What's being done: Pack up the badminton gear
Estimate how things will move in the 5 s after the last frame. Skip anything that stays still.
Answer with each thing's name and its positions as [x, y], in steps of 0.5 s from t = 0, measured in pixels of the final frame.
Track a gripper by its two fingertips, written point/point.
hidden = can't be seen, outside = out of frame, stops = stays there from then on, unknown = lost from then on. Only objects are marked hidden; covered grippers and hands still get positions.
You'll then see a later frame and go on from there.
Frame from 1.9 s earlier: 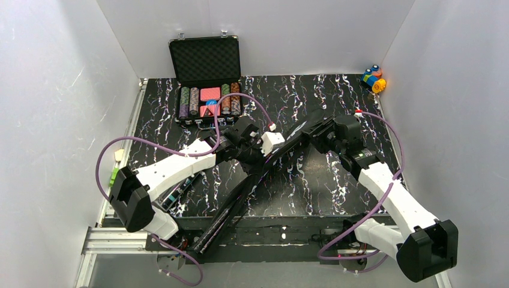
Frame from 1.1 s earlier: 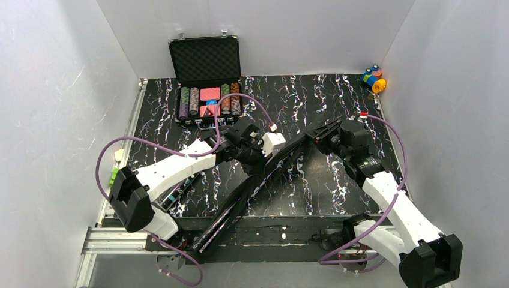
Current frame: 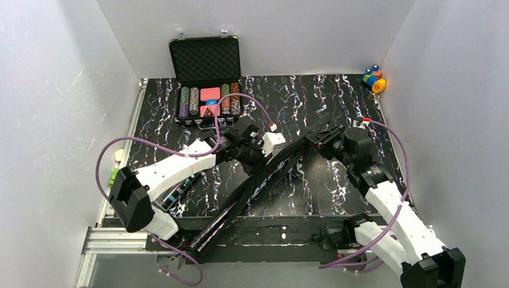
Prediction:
left gripper: [259, 170]/[263, 167] [259, 170]/[263, 167] [259, 170]/[263, 167] [259, 170]/[263, 167] [259, 171]/[263, 168] [258, 170]/[263, 167] [257, 162]/[263, 160] [261, 159]/[268, 157] [265, 161]/[272, 159] stops
right gripper: [306, 135]/[309, 138] [307, 137]/[309, 140] [307, 138]/[309, 141] [306, 140]/[308, 143] [289, 150]/[292, 153] [272, 163]/[274, 167] [268, 168]/[269, 171] [265, 170]/[267, 173] stops

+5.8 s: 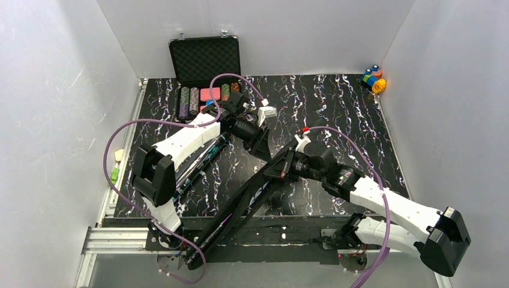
black Crossway racket bag: [252, 189] [252, 189] [255, 189] [263, 174] [271, 158] [271, 159] [272, 163] [277, 174] [282, 175] stops
left gripper: [266, 162]/[271, 160] [269, 164]/[274, 161] [274, 160]/[278, 158] [280, 143]/[284, 141] [284, 126]/[288, 124] [282, 130]/[285, 128] [281, 130]/[285, 129] [279, 132]/[284, 131] [275, 136]/[280, 135] [274, 148]/[279, 145] [272, 157]/[278, 153]
right gripper: [264, 172]/[266, 175] [264, 173]/[266, 176] [265, 169]/[267, 172] [260, 169]/[262, 172] [266, 160]/[268, 163] [283, 141]/[286, 145] [279, 143]/[281, 147] [281, 148]/[284, 153] [289, 171]/[293, 176] [302, 168]/[306, 174] [310, 164]/[314, 170]

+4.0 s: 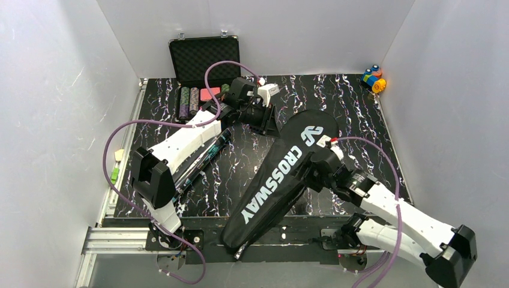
black Crossway racket bag: [282, 175] [282, 175] [281, 175] [281, 174] [282, 173] [272, 177] [265, 181] stops
left gripper: [275, 137]/[280, 135] [274, 148]/[279, 146] [272, 157]/[278, 153] [269, 159]/[278, 153] [270, 158]/[279, 152] [281, 154]/[289, 149] [285, 160]/[292, 155] [282, 162]/[289, 158] [283, 159]/[288, 156] [283, 156]/[288, 154] [284, 153]/[288, 151]
right gripper: [292, 173]/[296, 178] [302, 168]/[306, 174] [311, 164]/[315, 170] [312, 162]/[316, 167] [316, 158]/[320, 163] [308, 149]/[311, 153] [298, 144]/[301, 148] [292, 144]/[295, 148] [287, 141]/[290, 145] [285, 147]/[288, 151] [282, 154]/[285, 157]

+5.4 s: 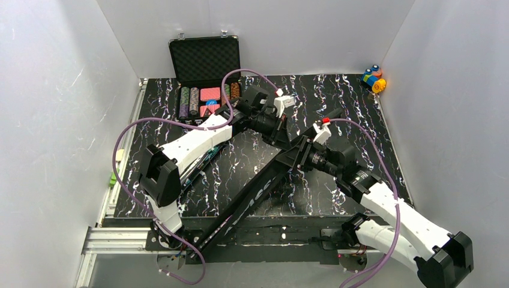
black Crossway racket bag: [266, 179] [269, 177] [271, 175] [270, 177] [269, 174] [272, 165] [278, 153] [284, 148] [281, 152] [284, 153] [292, 158]
left gripper: [285, 148]/[289, 146] [289, 148]/[293, 146] [289, 148]/[293, 146] [289, 150]/[293, 147] [289, 144]/[293, 142] [291, 132]/[295, 129] [296, 117]/[300, 115] [295, 114]/[299, 111] [290, 115]/[294, 113] [289, 115]/[293, 112] [279, 105]/[282, 102]
right gripper: [275, 158]/[278, 161] [277, 159]/[280, 162] [278, 159]/[280, 162] [276, 160]/[279, 163] [268, 167]/[270, 170] [254, 180]/[256, 183] [241, 200]/[244, 204] [252, 205]/[256, 208] [259, 179]/[264, 181] [269, 173]/[275, 175] [284, 172]/[290, 173]

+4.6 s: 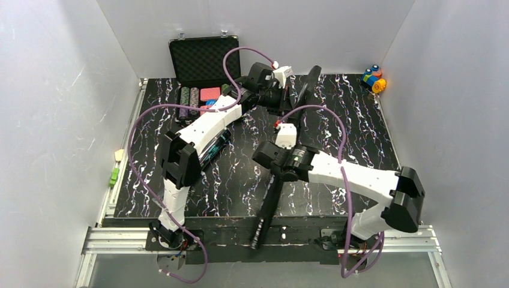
black Crossway racket bag: [285, 154] [295, 160] [288, 149] [261, 152] [252, 162] [250, 163] [247, 162] [238, 160] [232, 158] [227, 157] [225, 157]
left gripper: [289, 115]/[293, 112] [275, 101]/[278, 98] [251, 100]/[254, 96] [218, 159]/[220, 155] [234, 164]/[236, 159] [233, 163]/[235, 159] [227, 162]/[231, 158] [220, 155]/[225, 152] [215, 153]/[220, 151] [211, 152]/[217, 150] [211, 152]/[216, 150]
right gripper: [272, 173]/[278, 175] [288, 172]/[294, 172] [292, 165]/[297, 162] [273, 168]/[276, 164] [257, 173]/[259, 169] [253, 175]/[256, 170] [255, 173]/[258, 168] [276, 160]/[279, 156] [320, 138]/[323, 139] [352, 129]/[355, 133] [352, 140]/[355, 145]

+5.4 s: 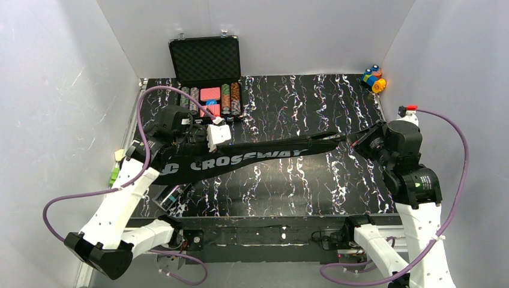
black Crossway racket bag: [226, 157] [224, 157] [222, 158] [222, 158] [225, 158] [225, 158] [226, 158] [226, 157] [227, 157] [238, 158] [258, 162]
left gripper: [211, 152]/[216, 150] [210, 152]/[216, 150] [210, 152]/[216, 149] [211, 151]/[217, 149] [212, 150]/[217, 148] [212, 150]/[217, 148] [212, 150]/[217, 148] [212, 151]/[217, 148] [211, 152]/[217, 150] [222, 153]/[228, 150] [244, 153]/[250, 150]
right gripper: [350, 142]/[352, 146] [344, 140]/[347, 144] [333, 140]/[335, 144] [323, 139]/[325, 143] [317, 135]/[320, 139] [310, 138]/[313, 142] [307, 138]/[310, 142] [312, 136]/[314, 140] [330, 134]/[332, 138] [347, 131]/[350, 139] [364, 124]/[366, 138]

